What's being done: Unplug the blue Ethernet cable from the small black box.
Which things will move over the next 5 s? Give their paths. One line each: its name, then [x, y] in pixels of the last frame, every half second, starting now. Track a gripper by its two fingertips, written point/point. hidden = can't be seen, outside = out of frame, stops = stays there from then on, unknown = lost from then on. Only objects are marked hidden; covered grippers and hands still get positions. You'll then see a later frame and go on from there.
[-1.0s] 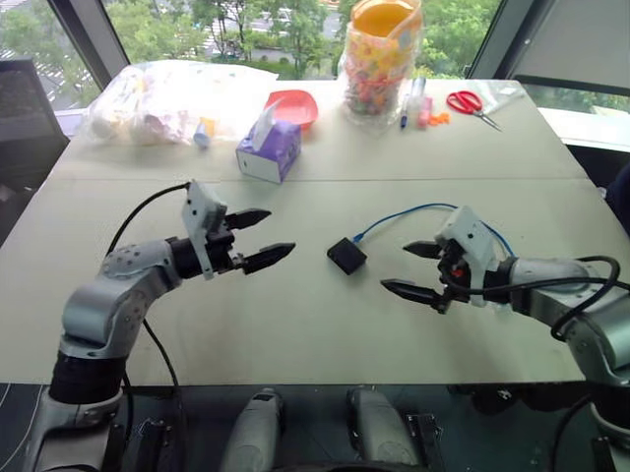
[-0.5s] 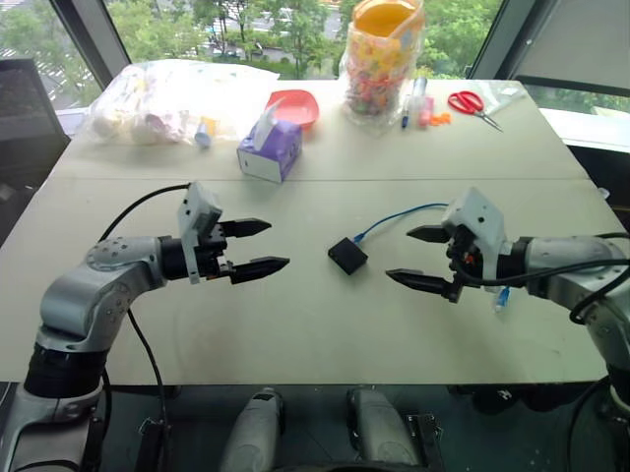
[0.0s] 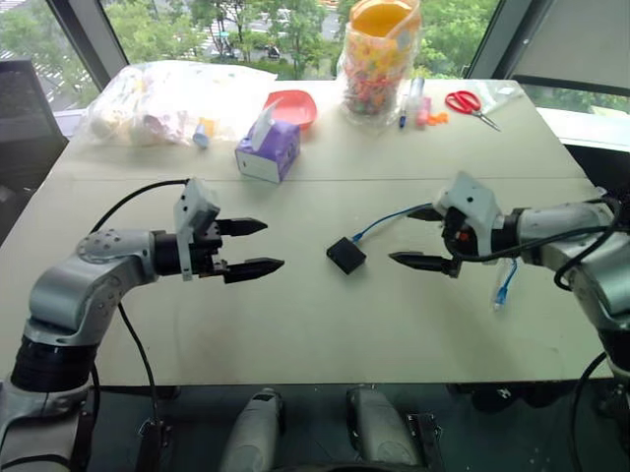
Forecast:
small black box: [346, 256] [339, 255] [336, 254] [323, 239] [312, 220] [298, 215] [290, 214] [281, 212] [271, 233] [268, 247] [268, 248]
blue Ethernet cable: [455, 220] [447, 217] [443, 215] [435, 215] [431, 216] [423, 218] [421, 219] [418, 219] [413, 232] [409, 245] [409, 243]
left gripper: [268, 226]/[285, 263] [274, 227]/[289, 265] [263, 229]/[283, 265] [269, 222]/[290, 254] [277, 213]/[298, 239] [286, 210]/[303, 232] [287, 213]/[297, 227] [287, 216]/[291, 222] [278, 236]/[282, 244] [275, 249]/[277, 259] [276, 251]/[277, 261]
right gripper: [405, 214]/[388, 255] [367, 209]/[362, 242] [348, 222]/[346, 238] [337, 209]/[336, 219] [330, 187]/[330, 196] [319, 181]/[319, 190] [318, 184]/[316, 200] [317, 188]/[313, 209] [319, 215]/[311, 245] [309, 234]/[301, 255] [300, 236]/[295, 252]

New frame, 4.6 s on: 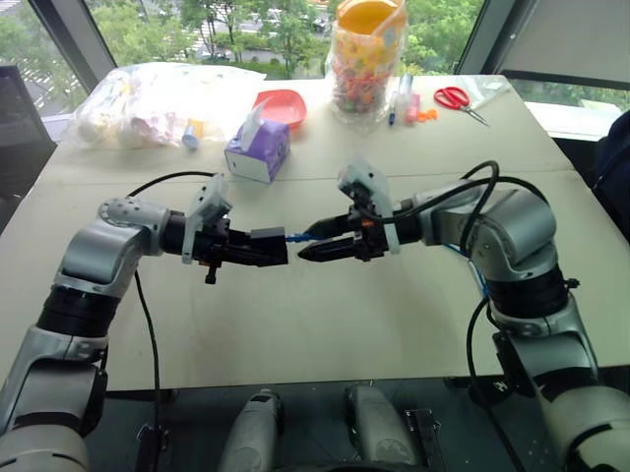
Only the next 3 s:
small black box: [268, 247] [269, 249] [269, 251] [267, 255] [279, 248] [304, 236] [304, 238]
blue Ethernet cable: [408, 244] [409, 243] [409, 242] [429, 231] [464, 218] [471, 222] [471, 222]
left gripper: [275, 249]/[277, 259] [276, 251]/[277, 261] [277, 254]/[278, 264] [275, 256]/[276, 266] [284, 247]/[287, 257] [305, 232]/[309, 243] [287, 230]/[299, 252]
right gripper: [303, 233]/[297, 254] [299, 236]/[294, 252] [294, 240]/[291, 250] [314, 221]/[312, 229] [355, 189]/[353, 193] [374, 194]/[360, 199] [390, 215]/[355, 226]

